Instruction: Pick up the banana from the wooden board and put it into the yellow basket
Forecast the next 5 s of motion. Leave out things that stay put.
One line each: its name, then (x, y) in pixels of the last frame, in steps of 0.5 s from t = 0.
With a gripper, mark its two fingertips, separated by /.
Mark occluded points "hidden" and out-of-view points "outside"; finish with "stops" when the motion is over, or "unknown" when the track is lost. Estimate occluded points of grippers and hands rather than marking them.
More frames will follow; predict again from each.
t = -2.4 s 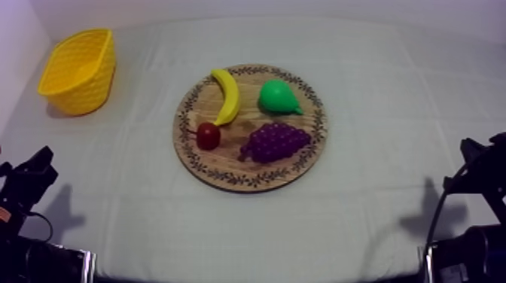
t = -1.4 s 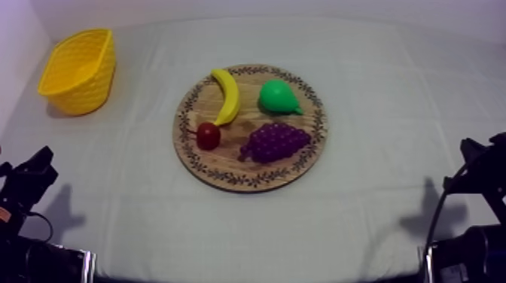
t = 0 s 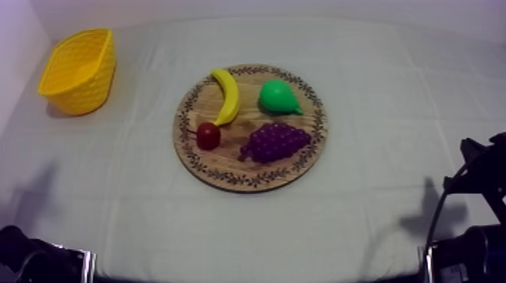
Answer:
yellow banana: (230, 96) (230, 96) (230, 96) (230, 96) (230, 96) (230, 96) (230, 96) (230, 96) (230, 96) (229, 97) (219, 97)
robot's left gripper: outside outside (167, 12)/(167, 12) (164, 47)/(193, 47) (177, 48)/(227, 48) (205, 84)/(254, 89) (208, 92)/(252, 97) (212, 95)/(250, 99) (213, 95)/(246, 99) (212, 96)/(244, 100) (222, 97)/(238, 100)

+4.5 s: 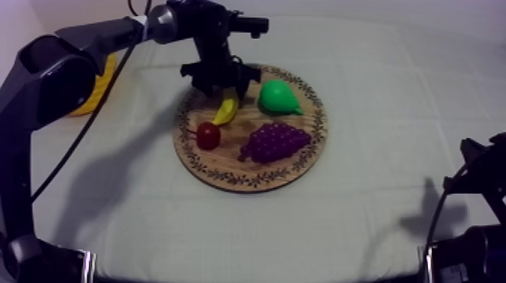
yellow banana: (229, 97) (219, 97) (203, 78) (146, 22) (84, 27) (64, 48) (69, 63) (77, 77) stops
robot's left gripper: (212, 96)/(244, 100) (222, 97)/(238, 100) (207, 73)/(224, 75) (150, 8)/(167, 6) (81, 14)/(95, 10) (60, 42)/(73, 37) (54, 49)/(80, 40) (31, 33)/(62, 19) (9, 16)/outside (17, 25)/(31, 17) (34, 83)/(36, 82)

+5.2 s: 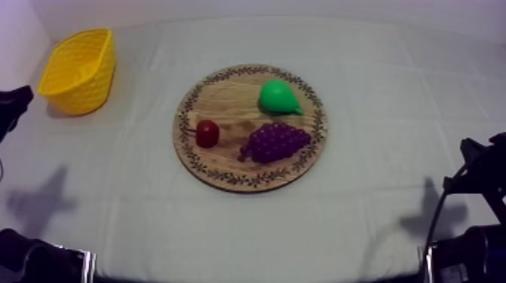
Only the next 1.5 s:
robot's left gripper: (30, 94)/(31, 94) (31, 126)/(32, 126) (60, 149)/(60, 149) unknown

